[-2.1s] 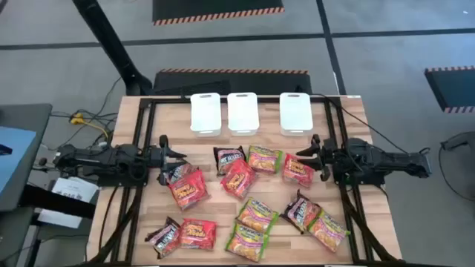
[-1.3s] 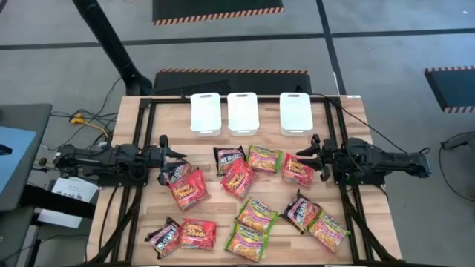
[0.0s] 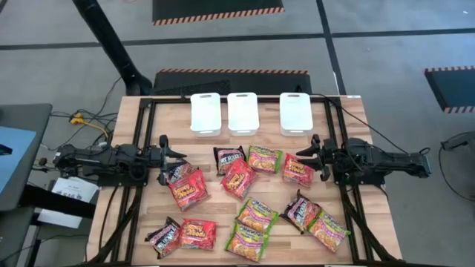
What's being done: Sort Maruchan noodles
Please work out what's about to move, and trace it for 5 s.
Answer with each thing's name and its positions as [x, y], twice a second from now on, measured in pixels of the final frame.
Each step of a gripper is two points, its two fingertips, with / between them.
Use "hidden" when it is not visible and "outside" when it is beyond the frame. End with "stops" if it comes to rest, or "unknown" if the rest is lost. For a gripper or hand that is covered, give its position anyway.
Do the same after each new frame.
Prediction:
robot's right gripper: [298, 161]/[296, 154] [298, 161]/[296, 154] [298, 161]/[296, 154] [300, 156]/[298, 149] [329, 136]/[326, 128] [331, 121]/[330, 112] [313, 120]/[317, 111] [307, 138]/[314, 130] [301, 153]/[308, 145] [299, 161]/[304, 152] [300, 162]/[304, 154]

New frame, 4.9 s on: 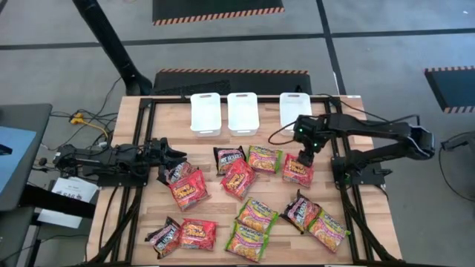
red noodle packet: [298, 171] [298, 171] [298, 171] [299, 174] [298, 177] [299, 178] [299, 179] [298, 182] [300, 181] [298, 158] [297, 135]
robot's right gripper: [299, 161]/[304, 153] [299, 162]/[304, 154] [298, 165]/[302, 157] [299, 169]/[301, 164] [298, 167]/[300, 163] [297, 178]/[303, 169] [296, 185]/[302, 175] [297, 184]/[302, 177] [298, 181]/[298, 181] [291, 171]/[291, 170] [288, 148]/[288, 148]

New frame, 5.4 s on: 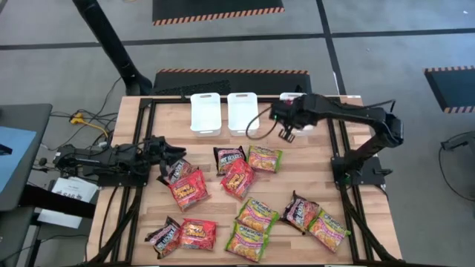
red noodle packet: [296, 117] [297, 103] [297, 96] [298, 96] [296, 102] stops
robot's left gripper: [186, 150]/[187, 153] [185, 145]/[186, 148] [183, 141]/[185, 144] [183, 142]/[185, 144] [183, 142]/[185, 144] [183, 142]/[185, 144] [183, 141]/[185, 144] [186, 149]/[186, 152] [186, 153]/[185, 157] [175, 158]/[172, 161] [164, 187]/[162, 189]
robot's right gripper: [295, 117]/[295, 117] [298, 96]/[298, 96] [296, 98]/[296, 98] [297, 99]/[298, 97] [298, 101]/[300, 94] [295, 102]/[298, 94] [287, 107]/[291, 99] [278, 125]/[284, 117] [273, 146]/[279, 139] [271, 160]/[278, 153] [261, 172]/[268, 165]

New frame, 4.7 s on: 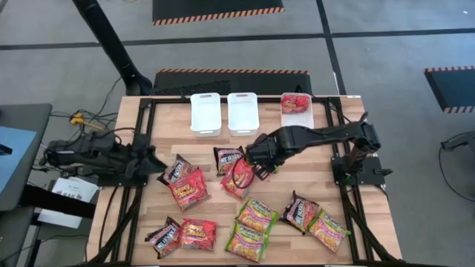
black noodle packet: [165, 237] [165, 237] [165, 237] [165, 237] [165, 237] [166, 242] [163, 241] [164, 227] [168, 215] [186, 198] [199, 188]
robot's left gripper: [168, 169]/[165, 172] [160, 193]/[160, 196] [157, 206]/[157, 210] [160, 221]/[161, 226] [165, 228]/[167, 233] [168, 233]/[170, 239] [167, 238]/[167, 238] [165, 223]/[165, 223] [167, 213]/[167, 213] [185, 198]/[185, 198] [195, 186]/[195, 186]
robot's right gripper: [268, 164]/[275, 158] [261, 175]/[268, 168] [261, 178]/[268, 171] [262, 178]/[268, 171] [262, 179]/[269, 172] [262, 179]/[269, 172] [262, 179]/[268, 172] [250, 183]/[256, 176] [227, 187]/[232, 176] [208, 177]/[211, 166] [210, 176]/[213, 165]

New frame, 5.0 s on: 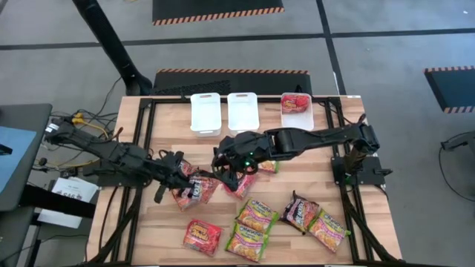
black noodle packet: [199, 188] [207, 187] [211, 182] [212, 177] [212, 178] [216, 161] [221, 140] [226, 118] [235, 90] [239, 88] [240, 95]
robot's left gripper: [195, 186]/[195, 186] [206, 184]/[206, 184] [211, 176]/[211, 176] [213, 169]/[213, 169] [213, 171]/[213, 172] [210, 154]/[208, 162] [201, 132]/[201, 140] [197, 114]/[200, 121] [194, 103]/[197, 110] [190, 97]/[194, 103] [187, 93]/[192, 99]
robot's right gripper: [210, 176]/[213, 165] [214, 177]/[217, 166] [216, 180]/[219, 169] [216, 175]/[219, 169] [217, 172]/[218, 172] [221, 168]/[221, 168] [226, 143]/[226, 143] [234, 111]/[234, 111] [241, 82]/[241, 82] [245, 86]/[246, 86] [245, 91]/[245, 91]

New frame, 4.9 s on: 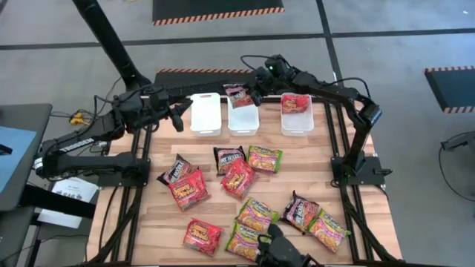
robot's right gripper: [245, 92]/[246, 92] [246, 91]/[246, 91] [244, 92]/[244, 92] [243, 93]/[245, 91] [245, 95]/[248, 92] [246, 94]/[247, 94] [247, 99]/[249, 98] [245, 104]/[246, 102] [248, 97]/[251, 95] [249, 94]/[255, 88] [259, 110]/[263, 104]

